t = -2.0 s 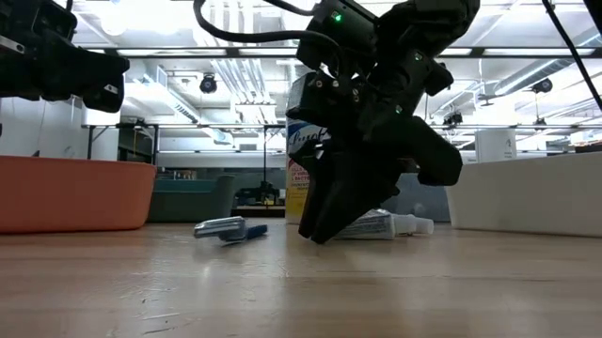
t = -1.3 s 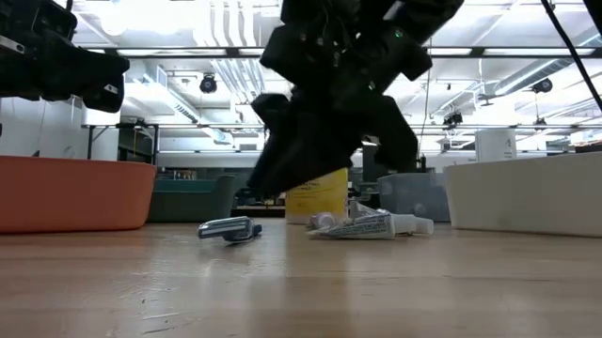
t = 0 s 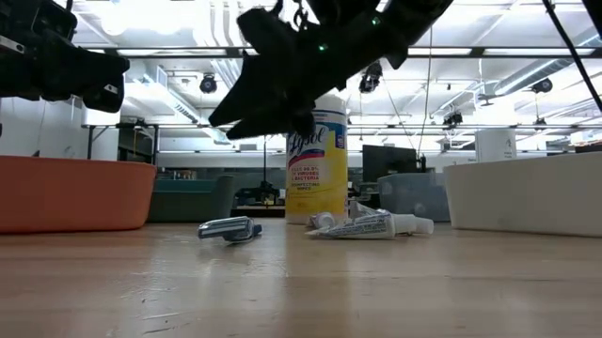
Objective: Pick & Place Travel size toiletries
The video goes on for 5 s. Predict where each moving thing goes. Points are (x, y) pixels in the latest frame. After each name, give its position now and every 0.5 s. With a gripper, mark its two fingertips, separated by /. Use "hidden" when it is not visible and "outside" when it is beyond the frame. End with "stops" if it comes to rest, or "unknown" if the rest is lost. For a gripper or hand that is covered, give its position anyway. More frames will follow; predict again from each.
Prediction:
blue and silver razor: (230, 229) (230, 229) (230, 229) (230, 229) (230, 229) (230, 229) (230, 229) (233, 230) (248, 230) (282, 229) (320, 229)
white toothpaste tube with dark text: (365, 226) (365, 226) (365, 226) (365, 226) (365, 226) (365, 226) (365, 226) (365, 226) (365, 226) (375, 226) (388, 226)
robot's right gripper: (213, 120)/(227, 134) (213, 125)/(244, 161) (235, 167)/(279, 206) (218, 124)/(263, 164) (209, 157)/(270, 181) (215, 204)/(282, 217) (228, 236)/(287, 245) (253, 255)/(296, 259) (271, 258)/(294, 259) (288, 259)/(292, 259) (294, 247)/(298, 247)

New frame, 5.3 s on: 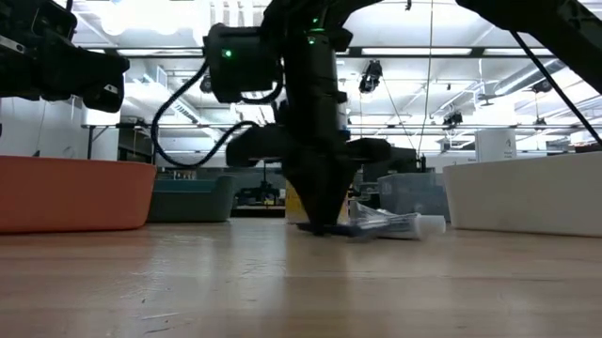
blue and silver razor: (342, 228) (362, 157) (396, 89) (444, 89) (492, 125) (521, 146) (519, 146) (517, 146) (509, 148) hidden hidden
robot's right gripper: (325, 229)/(328, 229) (340, 159)/(341, 159) (380, 96)/(380, 96) (425, 95)/(425, 95) (474, 125)/(474, 125) (502, 148)/(502, 148) (501, 147)/(501, 147) (499, 147)/(500, 147) (494, 147)/(496, 146) (478, 144)/(484, 144) (444, 135)/(451, 136)

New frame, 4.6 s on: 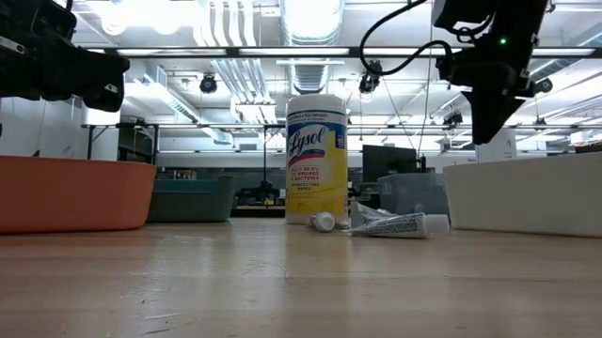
robot's right gripper: (477, 144)/(483, 143) (432, 130)/(440, 132) (395, 106)/(404, 113) (391, 96)/(398, 105) (347, 127)/(355, 133) (327, 169)/(332, 169) (319, 202)/(324, 197) (330, 206)/(336, 201) (347, 187)/(352, 183) (345, 189)/(357, 185) (360, 222)/(371, 216)

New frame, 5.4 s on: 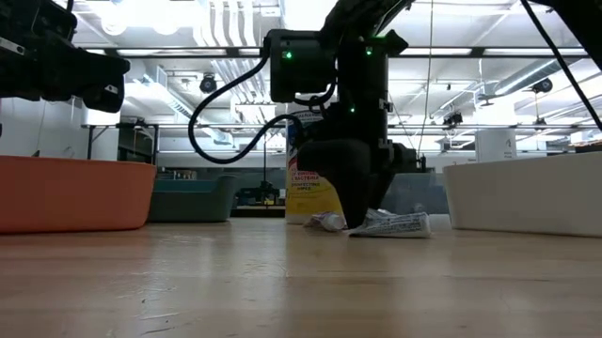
white and purple toothpaste tube: (390, 221) (391, 220) (380, 189) (401, 160) (430, 130) (445, 121) (437, 142) (427, 151) (423, 158) (420, 178) (416, 197)
robot's right gripper: (358, 231)/(367, 226) (362, 228)/(363, 226) (345, 198)/(347, 198) (369, 156)/(370, 156) (414, 127)/(415, 127) (416, 120)/(418, 120) (415, 138)/(418, 138) (404, 151)/(406, 151) (406, 153)/(408, 153) (404, 154)/(411, 153) (399, 155)/(407, 156)

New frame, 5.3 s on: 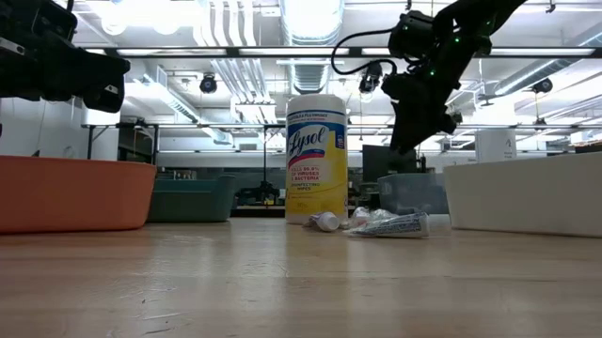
white toothpaste tube with dark text: (401, 225) (401, 225) (401, 225) (401, 225) (401, 225) (401, 225) (401, 225) (401, 225) (401, 225) (402, 224) (421, 189)
robot's right gripper: (392, 151)/(399, 155) (373, 123)/(378, 129) (362, 83)/(364, 93) (394, 72)/(388, 85) (402, 75)/(393, 91) (406, 90)/(399, 102) (385, 152)/(379, 157) (397, 195)/(391, 191) (404, 238)/(399, 231) (409, 240)/(406, 238) (425, 202)/(422, 202)

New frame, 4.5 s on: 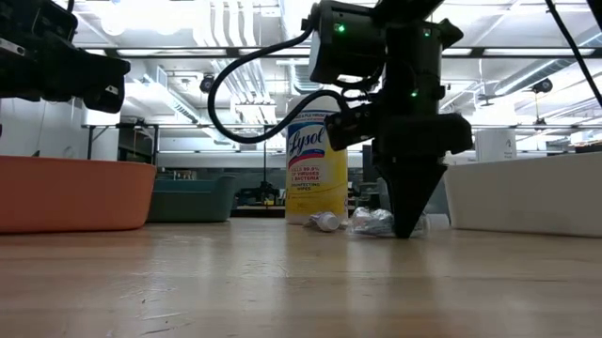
white toothpaste tube with dark text: (402, 224) (421, 189) (441, 154) (451, 149) (447, 156) (432, 144) (422, 133) (431, 143) (439, 175) (434, 208) (434, 208)
robot's right gripper: (409, 240)/(406, 238) (425, 202)/(422, 202) (451, 159)/(449, 160) (456, 156)/(455, 157) (454, 168)/(454, 168) (434, 152)/(434, 153) (418, 135)/(417, 137) (431, 148)/(431, 149) (448, 163)/(449, 165) (437, 165)/(439, 167) (426, 154)/(428, 161)

